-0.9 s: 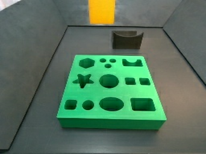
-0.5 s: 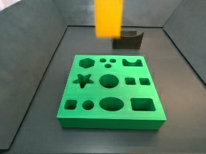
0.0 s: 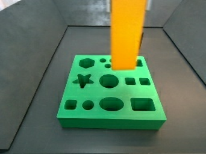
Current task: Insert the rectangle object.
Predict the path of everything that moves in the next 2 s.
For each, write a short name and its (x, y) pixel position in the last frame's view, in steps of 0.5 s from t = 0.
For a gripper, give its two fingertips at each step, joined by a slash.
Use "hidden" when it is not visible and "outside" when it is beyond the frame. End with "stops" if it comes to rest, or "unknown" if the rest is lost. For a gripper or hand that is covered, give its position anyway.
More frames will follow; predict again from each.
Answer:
orange rectangular block: (127, 30) (143, 46) (150, 61) (155, 76) (153, 90)
robot gripper: (108, 12)/(148, 10) (123, 40)/(165, 37) (132, 56)/(172, 54) (139, 72)/(176, 71) (137, 86)/(172, 86)

